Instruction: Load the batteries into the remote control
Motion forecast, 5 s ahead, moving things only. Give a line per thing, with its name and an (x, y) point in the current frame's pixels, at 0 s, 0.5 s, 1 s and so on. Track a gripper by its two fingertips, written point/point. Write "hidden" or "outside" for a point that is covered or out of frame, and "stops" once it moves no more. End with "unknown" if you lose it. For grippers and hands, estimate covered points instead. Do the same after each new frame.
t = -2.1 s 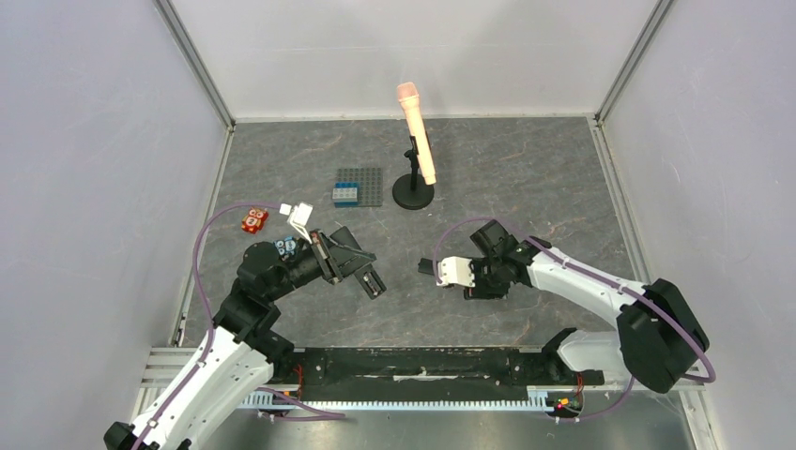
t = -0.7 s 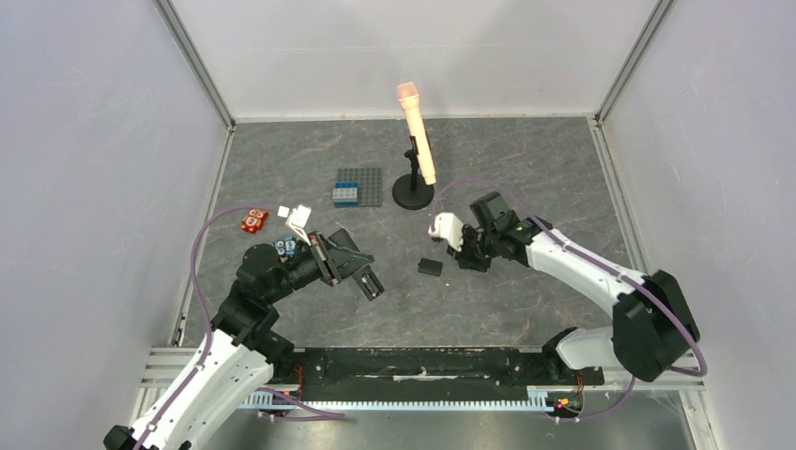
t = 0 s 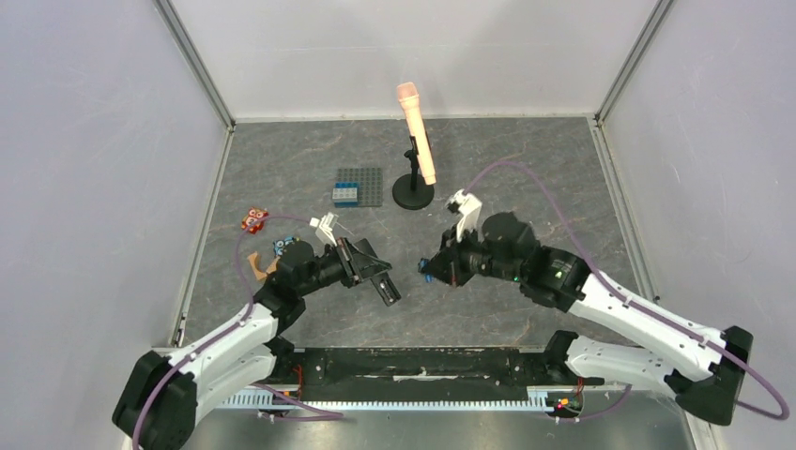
black remote control: (377, 272) (384, 274) (382, 276) (382, 277) (382, 277) (381, 277) (380, 272) (378, 262) (372, 253) stops
blue battery: (427, 272) hidden hidden hidden hidden hidden hidden (395, 276) (390, 265) (387, 259) (385, 259)
robot's left gripper: (389, 266)/(390, 265) (398, 264)/(399, 263) (396, 269)/(396, 268) (395, 270)/(396, 269) (394, 270)/(395, 269) (394, 269)/(395, 269) (394, 268)/(395, 267) (389, 252)/(388, 250) (382, 238)/(380, 236) stops
robot's right gripper: (423, 268)/(425, 267) (405, 291)/(407, 290) (399, 292)/(401, 291) (400, 293)/(402, 292) (398, 293)/(400, 292) (393, 294)/(401, 289) (387, 281)/(407, 272) (401, 266)/(419, 260) (394, 261)/(410, 258) stops

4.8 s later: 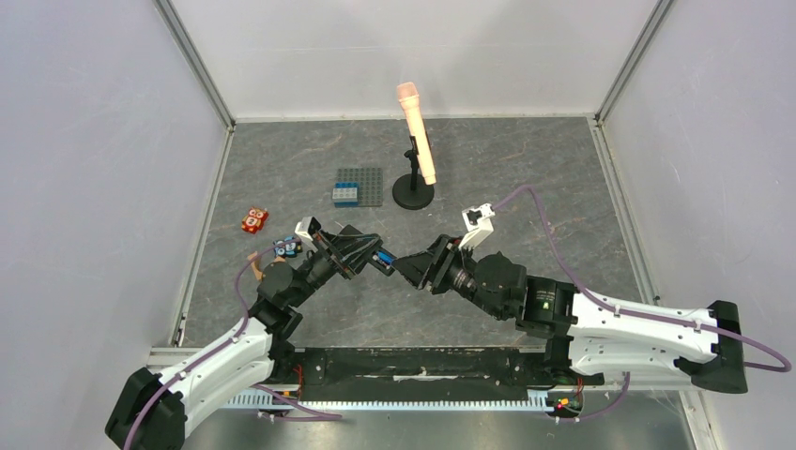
blue battery: (386, 259) (384, 259) (386, 260) (384, 259) (384, 257) (384, 257) (388, 253) (393, 259) (395, 262) (400, 266) (400, 274)
robot's left gripper: (380, 237)/(379, 235) (380, 238)/(379, 235) (381, 238)/(379, 235) (381, 237)/(379, 235) (380, 238)/(378, 235) (379, 238)/(378, 235) (385, 231)/(383, 229) (389, 236)/(389, 234) (390, 239)/(390, 237) (392, 244)/(392, 243) (394, 248)/(394, 247)
robot's right gripper: (393, 260)/(406, 260) (391, 262)/(404, 262) (395, 257)/(408, 257) (393, 260)/(405, 260) (394, 258)/(406, 259) (394, 259)/(403, 260) (398, 257)/(403, 258) (403, 265)/(407, 266) (406, 267)/(410, 268) (416, 262)/(424, 264) (405, 262)/(423, 263)

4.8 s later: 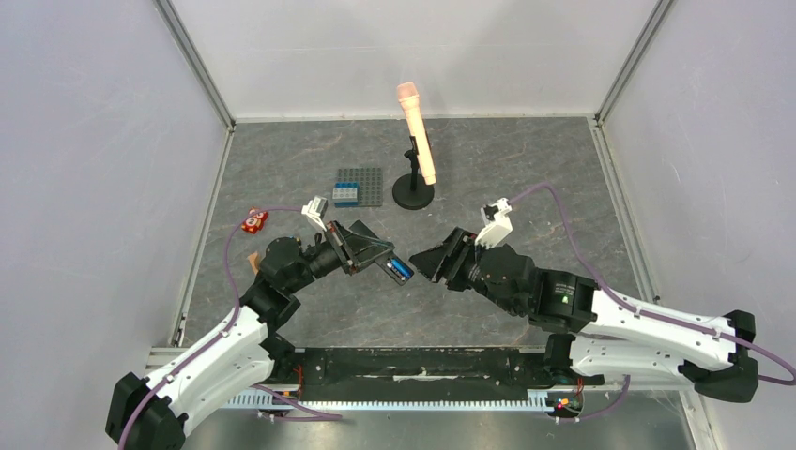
black remote control: (382, 252) (383, 265) (384, 271) (383, 272) (374, 266) (359, 265) (352, 268) (351, 269) (351, 269) (353, 266) (351, 260)
black battery cover: hidden hidden (429, 266) (429, 266) (429, 266) (429, 266) hidden hidden hidden hidden (386, 270)
blue battery: (400, 267) (400, 287) (397, 292) (396, 296) (390, 287) (376, 282) (368, 283) (367, 284) (367, 283) (368, 281) (367, 274)
robot's left gripper: (392, 245)/(393, 244) (398, 259)/(399, 259) (400, 268)/(400, 268) (399, 269)/(399, 270) (397, 266)/(397, 266) (365, 258)/(367, 257) (360, 262)/(361, 261) (360, 264)/(361, 262) (359, 264)/(361, 262) (360, 261)/(362, 260) (358, 254)/(360, 253)
robot's right gripper: (412, 257)/(428, 261) (396, 277)/(411, 272) (392, 296)/(401, 286) (394, 295)/(395, 294) (395, 292)/(407, 280) (426, 268)/(450, 254) (426, 276)/(438, 253) (424, 276)/(434, 253) (432, 271)/(438, 261) (433, 274)/(440, 265) (413, 268)/(421, 260)

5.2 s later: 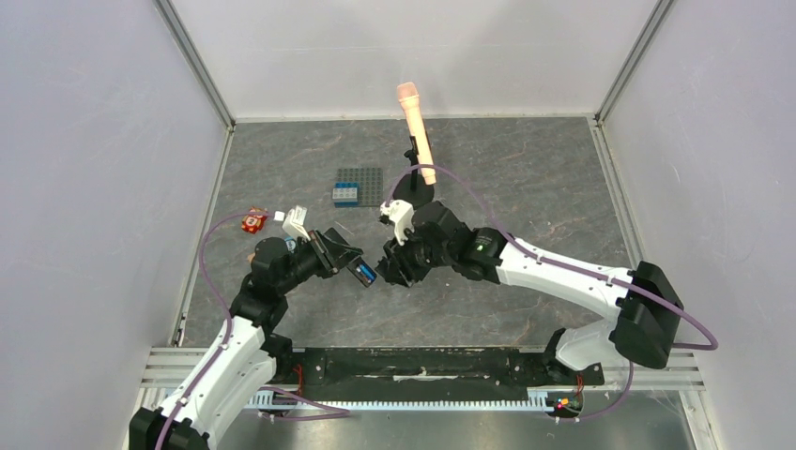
black battery cover: (386, 270) (374, 276) (365, 275) (363, 275) stops
robot's right gripper: (388, 276)/(396, 267) (373, 286)/(381, 276) (367, 282)/(376, 273) (365, 281)/(374, 272) (366, 282)/(375, 273) (364, 283)/(373, 274) (362, 282)/(372, 273) stops

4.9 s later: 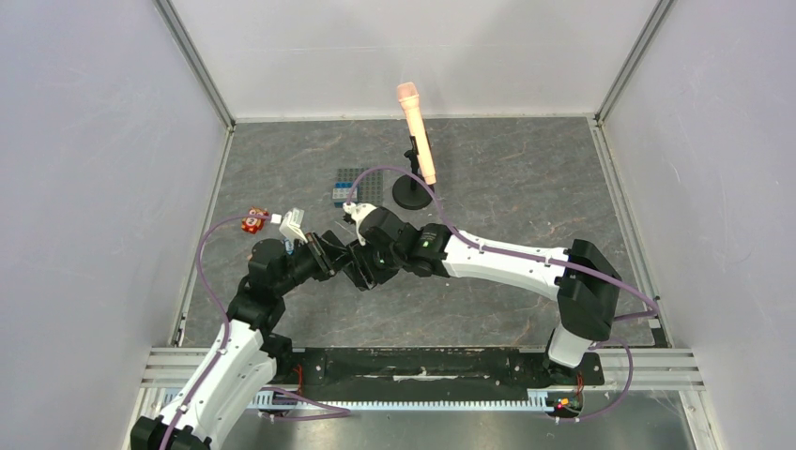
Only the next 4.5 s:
black remote control: (346, 260) (349, 260) (357, 263) (358, 267) (363, 268) (389, 260) hidden hidden hidden (485, 256)
black battery cover: (358, 277) (361, 278) (368, 286) (368, 291) (372, 293) (397, 282) hidden hidden hidden (495, 272)
robot's left gripper: (356, 254)/(358, 253) (358, 253)/(360, 252) (370, 257)/(371, 257) (373, 269)/(373, 270) (373, 265)/(372, 269) (345, 258)/(361, 256) (326, 264)/(346, 259) (325, 264)/(345, 258) (314, 259)/(336, 252) (297, 261)/(320, 254)
robot's right gripper: (358, 279)/(369, 272) (361, 274)/(383, 258) (388, 295)/(404, 276) (370, 300)/(377, 285) (365, 295)/(366, 294) (414, 277)/(416, 277) (494, 266)/(496, 266) (492, 272)/(500, 269) (478, 257)/(499, 252) (549, 225)/(590, 235)

